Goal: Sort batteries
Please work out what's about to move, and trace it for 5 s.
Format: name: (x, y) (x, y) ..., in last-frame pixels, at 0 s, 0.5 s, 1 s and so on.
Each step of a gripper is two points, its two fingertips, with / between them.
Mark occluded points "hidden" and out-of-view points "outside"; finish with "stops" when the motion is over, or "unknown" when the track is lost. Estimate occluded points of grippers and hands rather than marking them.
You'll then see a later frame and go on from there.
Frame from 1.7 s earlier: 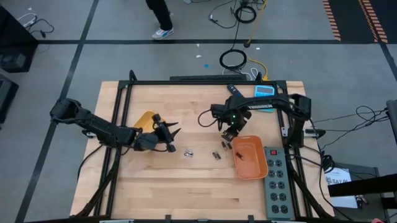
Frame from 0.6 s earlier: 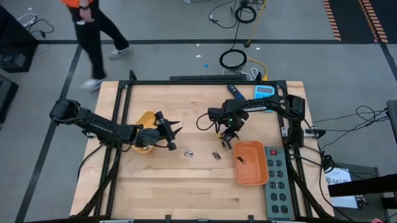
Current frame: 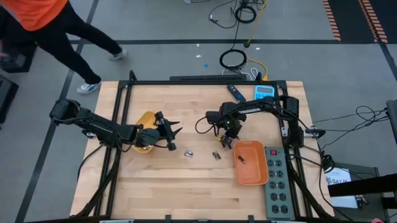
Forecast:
robot's right gripper: (235, 137)/(236, 135) (224, 136)/(224, 136) (228, 147)/(228, 147) (242, 159)/(242, 158) (246, 161)/(247, 160) (244, 162)/(245, 160) (246, 162)/(247, 159) (233, 154)/(233, 149) (217, 162)/(214, 151) (222, 152)/(218, 142) (222, 152)/(217, 139)

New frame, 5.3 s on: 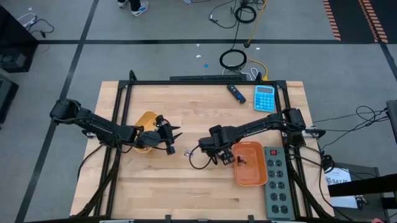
black battery: (243, 162) (243, 162) (244, 162) (244, 162) (244, 162) (244, 162) (244, 162) (244, 162) (250, 160) (256, 159) (256, 159)
robot's right gripper: (223, 152)/(218, 141) (226, 153)/(221, 141) (227, 152)/(221, 141) (226, 152)/(221, 144) (227, 152)/(222, 145) (226, 151)/(222, 145) (226, 148)/(223, 142) (233, 159)/(230, 151) (243, 161)/(242, 147) (237, 159)/(236, 144) (224, 145)/(224, 131)

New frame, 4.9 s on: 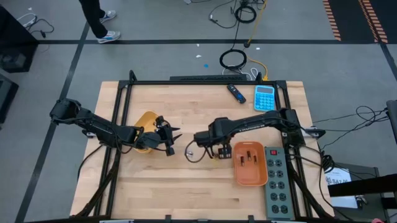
black battery: hidden (229, 146) (229, 146) (229, 146) hidden hidden hidden hidden (248, 152) stops
robot's right gripper: (226, 146)/(225, 132) (229, 144)/(235, 132) (227, 148)/(232, 137) (227, 146)/(228, 145) (222, 150)/(222, 149) (251, 165)/(251, 164) (251, 162)/(252, 158) (219, 154)/(220, 146) (218, 153)/(218, 145) (217, 157)/(219, 148) (218, 157)/(219, 150)

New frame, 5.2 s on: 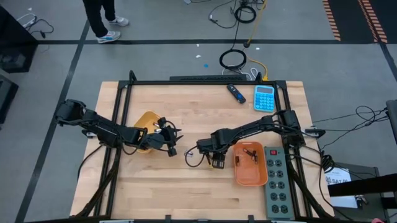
black battery: hidden hidden hidden (244, 164) (244, 163) (244, 162) (244, 162) (244, 162) hidden hidden (242, 174)
robot's right gripper: (219, 156)/(219, 151) (222, 153)/(222, 152) (245, 160)/(245, 158) (220, 155)/(222, 149) (212, 158)/(213, 151) (209, 160)/(211, 153) (212, 158)/(212, 156) (221, 160)/(221, 160) (246, 164)/(247, 160) (226, 153)/(228, 147) (216, 136)/(216, 133)

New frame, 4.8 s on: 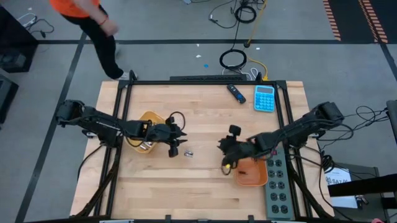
black battery: (241, 172) (243, 178) stops
silver battery: (189, 152) (189, 152) (189, 152) (189, 152) hidden hidden (193, 146) (197, 138) (200, 132) (203, 127) (206, 122)
robot's left gripper: (187, 135)/(188, 141) (187, 140)/(187, 145) (189, 150)/(188, 156) (187, 159)/(186, 164) (190, 156)/(189, 161) (190, 155)/(189, 160) (189, 157)/(188, 163) (189, 152)/(188, 157) (188, 155)/(188, 156) (169, 148)/(169, 149) (155, 143)/(155, 144)
robot's right gripper: (218, 145)/(218, 141) (218, 127)/(219, 124) (228, 121)/(229, 118) (230, 122)/(231, 119) (230, 122)/(231, 119) (230, 122)/(231, 119) (231, 122)/(231, 120) (231, 122)/(231, 120) (230, 124)/(231, 121) (233, 127)/(234, 124) (232, 128)/(233, 125)

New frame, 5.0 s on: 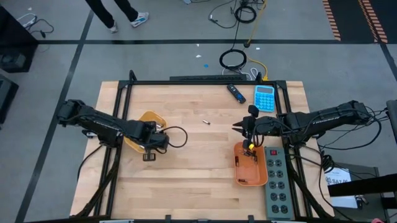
robot's left gripper: (155, 143)/(155, 144) (152, 139)/(152, 141) (147, 133)/(148, 137) (163, 118)/(163, 122) (197, 117)/(197, 125) (210, 117)/(210, 124) (211, 111)/(211, 118) (210, 113)/(210, 120) (208, 114)/(207, 120) (208, 119)/(206, 123) (206, 121)/(205, 125)

